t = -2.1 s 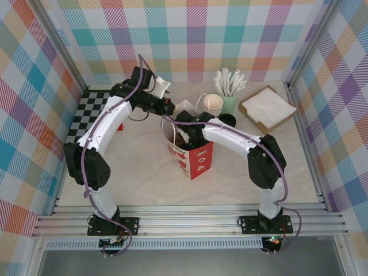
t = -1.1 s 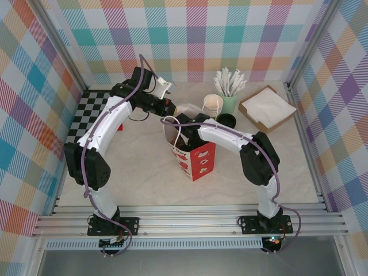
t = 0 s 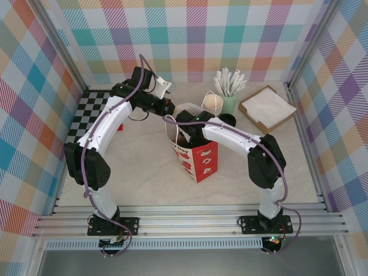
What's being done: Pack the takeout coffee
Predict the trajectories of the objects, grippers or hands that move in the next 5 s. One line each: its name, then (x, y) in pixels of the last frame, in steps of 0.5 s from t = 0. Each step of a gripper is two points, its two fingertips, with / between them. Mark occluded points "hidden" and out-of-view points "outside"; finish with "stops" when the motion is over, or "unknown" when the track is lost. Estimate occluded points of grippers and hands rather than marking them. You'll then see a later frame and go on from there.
red and white paper bag: (193, 143) (194, 144) (195, 144) (197, 145) (198, 145) (196, 142) (198, 142) (198, 144) (199, 147) (199, 149) (200, 151)
robot's left gripper: (175, 111)/(175, 111) (175, 111)/(175, 111) (175, 111)/(175, 111) (175, 111)/(175, 111) (175, 111)/(175, 111) (175, 111)/(175, 111) (174, 111)/(174, 111) (175, 113)/(175, 113) (174, 113)/(175, 113) (162, 107)/(177, 112) (151, 102)/(169, 108)
robot's right gripper: (185, 160)/(203, 151) (185, 159)/(204, 149) (185, 155)/(204, 146) (186, 149)/(206, 140) (182, 137)/(202, 128) (179, 127)/(200, 118) (196, 117)/(219, 114) (191, 132)/(211, 124) (188, 137)/(207, 129) (190, 141)/(208, 132) (187, 132)/(206, 121)

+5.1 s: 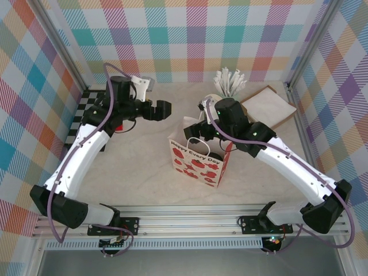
red and white paper bag: (200, 152) (200, 152) (199, 151) (198, 150) (189, 140) (185, 130) (181, 127) (178, 127) (175, 126) (175, 126) (179, 127)
coffee cup with black lid: (213, 162) (213, 162) (212, 162) (211, 161) (202, 148) hidden hidden hidden hidden hidden hidden
robot's left gripper: (152, 103)/(170, 107) (153, 120)/(173, 118) (164, 121)/(180, 121) (173, 125)/(181, 126) (168, 120)/(168, 120) (160, 114)/(160, 114) (165, 104)/(167, 104) (140, 105)/(163, 105) (111, 122)/(132, 114) (124, 139)/(140, 127) (136, 143)/(152, 131)
robot's right gripper: (186, 129)/(206, 119) (178, 114)/(197, 113) (205, 122)/(226, 126) (223, 145)/(228, 147) (215, 132)/(215, 132) (205, 113)/(206, 113) (207, 110)/(211, 111) (232, 95)/(246, 99) (229, 86)/(239, 87) (220, 71)/(227, 71) (225, 72)/(225, 72)

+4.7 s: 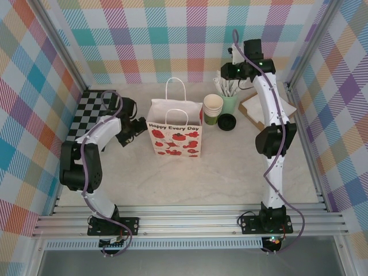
red and white paper bag: (175, 126) (181, 128) (183, 128) (189, 129) stops
paper-wrapped straw: (232, 87) (233, 86) (237, 80) (212, 96) (206, 108) (201, 119) (197, 126) stops
robot's left gripper: (130, 141)/(146, 129) (139, 144)/(155, 132) (140, 149)/(154, 135) (145, 161)/(159, 147) (146, 154)/(161, 141) (137, 145)/(151, 130) (121, 145)/(136, 130) (120, 144)/(134, 128) (120, 144)/(133, 128) (121, 146)/(135, 131) (121, 147)/(135, 131)
robot's right gripper: (221, 73)/(224, 73) (230, 66)/(230, 65) (245, 55)/(246, 55) (220, 80)/(220, 79) (195, 101)/(195, 101) (186, 103)/(196, 101) (250, 97)/(271, 104) (258, 112)/(274, 118) (258, 111)/(272, 112) (261, 117)/(270, 117) (262, 118)/(268, 118)

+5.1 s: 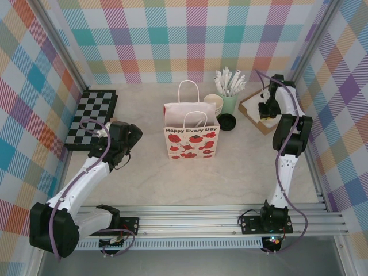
white paper napkin: (269, 108) (269, 108) (269, 108) (269, 108) (269, 108) (269, 108) (268, 106) (264, 98) (249, 90) (232, 87) (211, 94)
robot's left gripper: (121, 147)/(135, 131) (121, 147)/(134, 131) (121, 147)/(135, 132) (120, 147)/(134, 131) (119, 147)/(133, 131) (119, 146)/(133, 131) (120, 145)/(134, 130) (119, 136)/(135, 125) (125, 129)/(143, 124) (155, 102)/(171, 116) (168, 79)/(180, 105)
robot's right gripper: (264, 118)/(266, 118) (266, 113)/(266, 113) (251, 117)/(262, 115) (256, 119)/(264, 117) (256, 121)/(264, 118) (262, 118)/(263, 118) (267, 108)/(267, 108) (279, 95)/(279, 95) (274, 93)/(274, 93) (237, 81)/(237, 81) (206, 93)/(206, 93)

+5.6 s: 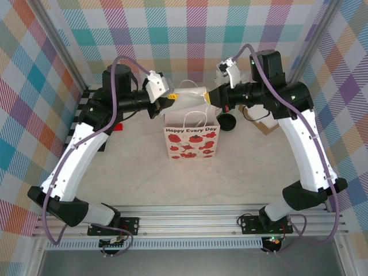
white paper napkin: (186, 101) (185, 104) (183, 106) (182, 108) (186, 109) (191, 110) (199, 109) (186, 113) (186, 118) (188, 121) (188, 122)
robot's left gripper: (177, 94)/(177, 95) (177, 91)/(177, 91) (176, 101)/(176, 101) (178, 101)/(178, 101) (178, 101)/(178, 101) (181, 100)/(181, 102) (169, 83)/(182, 99) (128, 110)/(150, 102) (128, 124)/(147, 113) (131, 125)/(150, 114) (134, 127)/(153, 115)
robot's right gripper: (206, 97)/(206, 97) (202, 106)/(202, 106) (205, 111)/(217, 93) (176, 127)/(181, 99) (188, 92)/(188, 91) (189, 99)/(190, 99) (193, 104)/(193, 103) (181, 106)/(181, 105) (180, 114)/(180, 114) (183, 118)/(183, 118) (181, 123)/(183, 121)

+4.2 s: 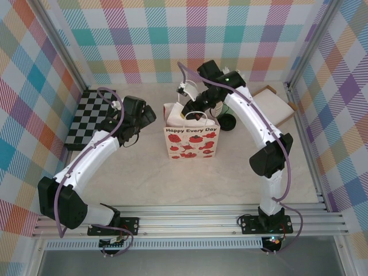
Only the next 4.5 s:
robot's left gripper: (128, 124)/(147, 113) (133, 126)/(152, 115) (135, 127)/(153, 116) (140, 128)/(157, 116) (138, 127)/(156, 115) (132, 125)/(151, 116) (94, 142)/(114, 129) (89, 165)/(108, 154) (110, 147)/(130, 142) (118, 139)/(137, 138)
robot's right gripper: (182, 117)/(182, 117) (181, 120)/(181, 120) (181, 120)/(181, 120) (176, 122)/(176, 122) (177, 128)/(179, 125) (176, 118)/(184, 108) (221, 95)/(246, 88) (264, 139)/(286, 146) (248, 141)/(266, 144) (236, 139)/(255, 137)

